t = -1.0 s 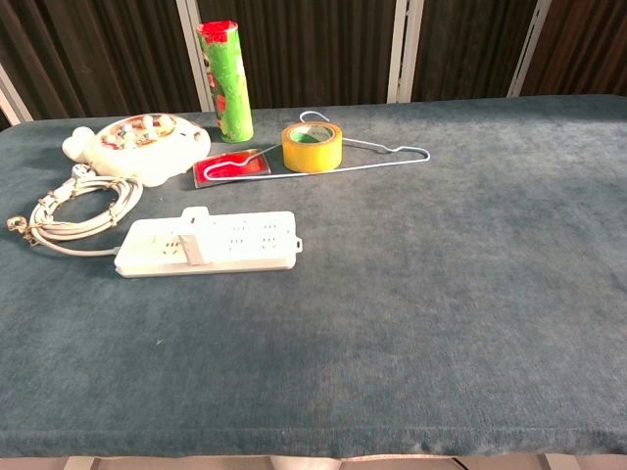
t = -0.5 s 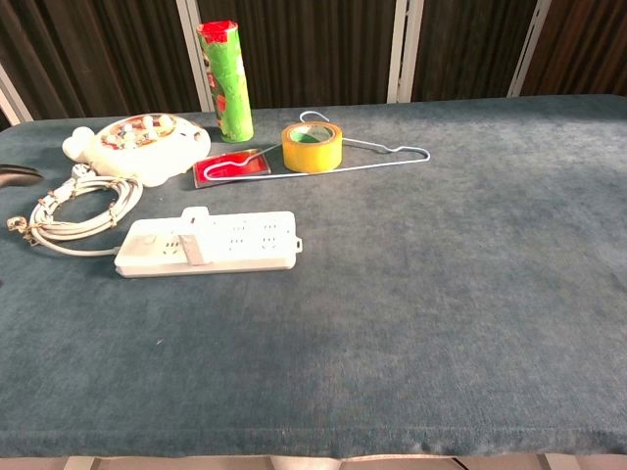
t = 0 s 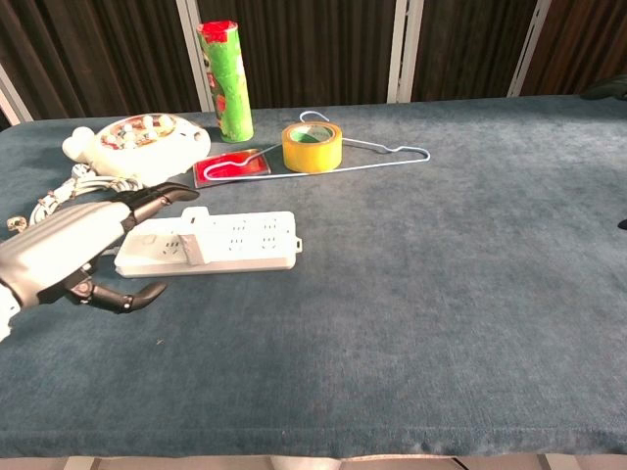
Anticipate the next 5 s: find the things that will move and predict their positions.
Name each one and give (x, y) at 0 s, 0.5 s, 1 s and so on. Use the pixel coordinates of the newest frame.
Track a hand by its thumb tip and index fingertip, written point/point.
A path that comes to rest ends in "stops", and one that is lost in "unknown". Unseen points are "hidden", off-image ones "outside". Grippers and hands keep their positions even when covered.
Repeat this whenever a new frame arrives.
white charger plug: (195, 237) (195, 237) (196, 237) (197, 237) (200, 232) (201, 226) (203, 230) (202, 219) (126, 192) (19, 228) (2, 274)
white power strip: (208, 244) (208, 244) (208, 244) (208, 243) (212, 240) (216, 234) (218, 241) (215, 252) stops
left robot hand: (166, 285)/(199, 195) (209, 274)/(236, 196) (216, 265)/(239, 191) (214, 263)/(232, 212) (217, 258)/(234, 214) (220, 252)/(236, 207) (224, 255)/(239, 211) (222, 244)/(237, 199) (149, 216)/(164, 172) (48, 242)/(65, 190) (35, 271)/(55, 201)
right robot hand: (618, 225)/(580, 96) (581, 219)/(549, 103) (586, 215)/(553, 100) (568, 225)/(529, 108) (426, 238)/(377, 165) (335, 248)/(280, 212) (323, 264)/(271, 233) (324, 271)/(272, 243) (363, 224)/(308, 174) (456, 163)/(393, 71) (510, 167)/(444, 71)

